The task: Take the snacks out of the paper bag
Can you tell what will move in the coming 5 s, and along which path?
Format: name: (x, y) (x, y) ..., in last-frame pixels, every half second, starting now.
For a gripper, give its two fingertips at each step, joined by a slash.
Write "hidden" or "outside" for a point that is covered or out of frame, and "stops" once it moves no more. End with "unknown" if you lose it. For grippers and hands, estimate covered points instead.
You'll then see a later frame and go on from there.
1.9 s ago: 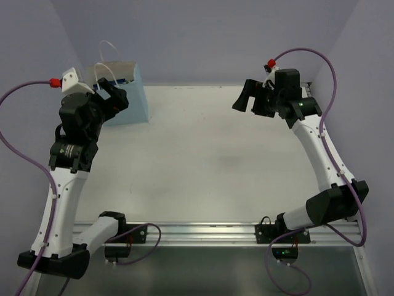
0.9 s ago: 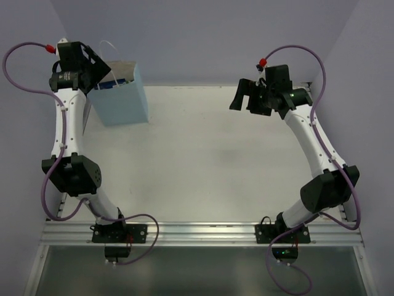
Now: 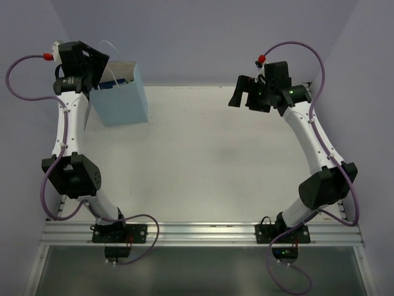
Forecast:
light blue paper bag: (119, 94) (119, 90) (138, 97) (162, 122) (163, 147) (162, 152) (187, 149) (187, 148) (191, 152) stops
pink snack bag: hidden hidden hidden hidden (153, 147) (156, 145) (178, 138) (178, 137) (184, 139) stops
dark blue crisp bag: (114, 90) hidden hidden (173, 128) (172, 141) (176, 148) (195, 144) (196, 145) (200, 149) stops
green and yellow candy bag: hidden hidden hidden hidden (159, 160) (162, 160) (185, 153) (185, 152) (191, 156) (191, 155) (193, 153)
blue snack bar: hidden hidden hidden hidden (162, 140) (168, 141) (186, 135) (185, 135) hidden hidden hidden
robot's left gripper: (100, 74)/(107, 57) (104, 55)/(104, 55) (146, 49)/(146, 49) (164, 86)/(164, 86) (154, 121)/(154, 121) (159, 118)/(159, 118) (175, 109)/(175, 109) (182, 112)/(182, 112) (185, 112)/(185, 112) stops
robot's right gripper: (230, 104)/(250, 108) (229, 104)/(249, 108) (229, 88)/(250, 92) (214, 93)/(234, 94) (201, 104)/(221, 102) (199, 103)/(219, 102) (192, 104)/(207, 108) (193, 127)/(205, 132) (186, 127)/(197, 131) (185, 134)/(195, 137) (183, 138)/(187, 139)

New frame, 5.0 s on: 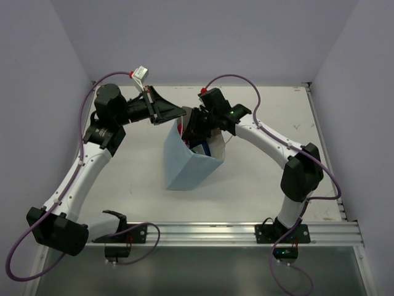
light blue paper bag: (191, 151) (191, 151) (189, 153) (194, 152) (205, 150) (208, 150) (206, 152) (207, 149) (204, 143) (196, 150) (191, 149)
pink snack bag: (184, 138) (184, 138) hidden hidden hidden (197, 138) (195, 140) (196, 139) (194, 135) (190, 141) (188, 135)
dark blue crisp bag: (201, 147) (199, 146) (198, 146) (203, 145) (213, 142) (216, 143) (214, 145) (216, 144) (214, 140) (210, 147) (205, 146)
green and yellow candy bag: (193, 153) (193, 153) hidden hidden hidden (212, 152) (208, 155) (212, 154) (211, 151) (205, 159) (200, 157)
robot's left gripper: (185, 111)/(185, 111) (186, 112)/(186, 112) (187, 111)/(187, 111) (187, 110)/(187, 110) (183, 117)/(183, 117) (178, 109)/(178, 109) (170, 109)/(170, 109) (162, 110)/(162, 110) (160, 106)/(160, 106) stops
robot's right gripper: (183, 137)/(187, 139) (178, 132)/(187, 135) (169, 135)/(177, 137) (175, 137)/(175, 137) (188, 118)/(188, 118) (193, 134)/(193, 134) (191, 136)/(191, 136) (196, 133)/(196, 133) (194, 113)/(195, 113) (193, 126)/(194, 126) (191, 117)/(192, 117)

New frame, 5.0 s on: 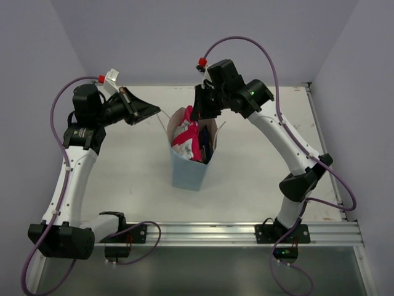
light blue paper bag: (191, 149) (186, 149) (185, 147) (177, 146) (178, 146) (181, 145) (187, 147) (188, 148) (191, 149) (192, 148) (191, 145)
pink snack bag: (187, 137) (212, 104) (265, 64) (275, 111) (274, 119) (272, 122) stops
dark blue crisp bag: (205, 146) (199, 146) (196, 143) (189, 145) (189, 144) (191, 145) (194, 143) (195, 144) (198, 145) (199, 143) (197, 140)
green and yellow candy bag: (201, 157) (184, 147) (183, 146) (173, 145) (173, 145) (174, 144) (178, 144) (179, 145) (183, 146) (184, 144) (180, 144)
blue snack bar: hidden (187, 136) (186, 136) (178, 136) (177, 136) (180, 135) (180, 137) (180, 138) (182, 138) (183, 136) (180, 134)
robot's left gripper: (159, 108)/(159, 108) (157, 111)/(157, 110) (157, 110)/(157, 110) (158, 106)/(158, 106) (158, 106)/(158, 106) (162, 103)/(163, 103) (169, 107)/(169, 107) (172, 108)/(172, 108) stops
robot's right gripper: (191, 117)/(192, 117) (220, 74)/(221, 74) (272, 35)/(273, 35) (293, 93)/(294, 93) (282, 98)/(285, 100) (246, 91)/(264, 96) (215, 94)/(225, 97) (186, 123)/(197, 124) (195, 134)/(207, 132) (195, 132)/(208, 128) (196, 134)/(196, 134)

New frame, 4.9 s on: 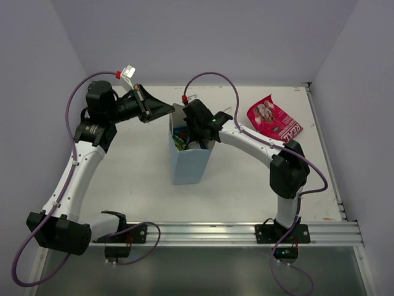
light blue paper bag: (191, 145) (190, 143) (187, 141) (186, 140) (183, 134) (163, 139) (164, 144) (176, 147) (188, 151) (184, 150) (183, 151)
dark blue crisp bag: (198, 142) (193, 120) (230, 83) (272, 104) (277, 135) (258, 145) (252, 149) stops
green and yellow candy bag: (180, 144) (182, 143) (180, 144) (179, 145) (178, 135) (162, 138) hidden hidden hidden hidden hidden
blue snack bar: (180, 134) (176, 133) (173, 133) (173, 133) (174, 127) (160, 130) (163, 130) hidden hidden hidden hidden
robot's left gripper: (174, 108)/(174, 108) (173, 108)/(173, 108) (169, 111)/(169, 111) (170, 112)/(170, 112) (168, 93)/(168, 93) (149, 99)/(149, 99) (184, 117)/(185, 117) (205, 116)/(205, 116) (217, 122)/(217, 122) (201, 116)/(201, 116) (199, 119)/(199, 119)
robot's right gripper: (196, 135)/(196, 135) (189, 108)/(190, 108) (230, 69)/(230, 69) (277, 91)/(277, 91) (280, 123)/(283, 124) (249, 110)/(269, 113) (222, 86)/(240, 90) (221, 90)/(237, 95) (214, 116)/(227, 123) (217, 133)/(228, 140) (210, 146)/(219, 150)

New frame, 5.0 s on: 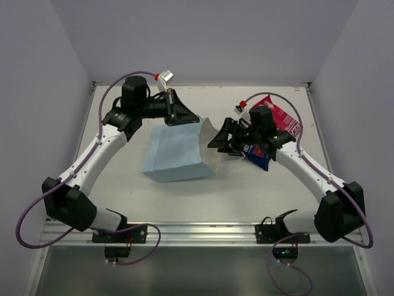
light blue paper bag: (183, 151) (175, 154) (176, 157) (174, 154) (177, 165) (175, 170) (168, 172) (173, 170) (186, 157) (201, 140) (202, 138)
green and yellow candy bag: hidden hidden (178, 157) (178, 152) hidden hidden hidden hidden hidden (213, 117) (220, 107)
blue snack bar: hidden (184, 141) (185, 144) (182, 141) hidden hidden hidden hidden hidden (199, 102) (207, 84)
robot's left gripper: (199, 119)/(199, 119) (183, 121)/(183, 121) (177, 124)/(177, 124) (180, 119)/(180, 119) (180, 120)/(180, 120) (179, 120)/(179, 120) (180, 119)/(180, 119) (180, 123)/(180, 123) (178, 129)/(178, 129) (174, 137)/(175, 137) (171, 137)/(171, 137)
robot's right gripper: (209, 146)/(218, 150) (195, 154)/(205, 157) (199, 146)/(210, 147) (193, 158)/(204, 158) (170, 156)/(182, 156) (167, 157)/(180, 156) (163, 162)/(173, 161) (168, 161)/(168, 161) (189, 145)/(190, 145) (205, 112)/(205, 112) (217, 79)/(218, 79)

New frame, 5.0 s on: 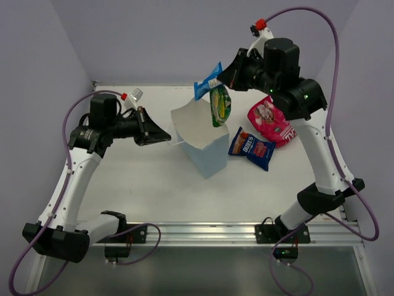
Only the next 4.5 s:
light blue paper bag: (201, 138) (187, 145) (183, 144) (174, 146) stops
green and yellow candy bag: (220, 105) (232, 123) (227, 161) stops
blue snack bar: (208, 82) (250, 64) (246, 100) (226, 120) (223, 128) stops
robot's left gripper: (170, 137)/(170, 136) (147, 127)/(147, 127) (140, 130)/(140, 130) (137, 124)/(137, 124) (139, 130)/(139, 130) (140, 128)/(141, 128) (143, 124)/(144, 124) (137, 123)/(151, 114) (135, 116)/(149, 109) (123, 134)/(141, 128)
robot's right gripper: (219, 75)/(220, 75) (255, 58)/(255, 59) (252, 95)/(252, 95) (229, 113)/(229, 113) (228, 118)/(243, 123) (202, 95)/(220, 96) (190, 103)/(206, 102) (192, 111)/(214, 111) (207, 120)/(229, 118) (223, 148)/(245, 146)

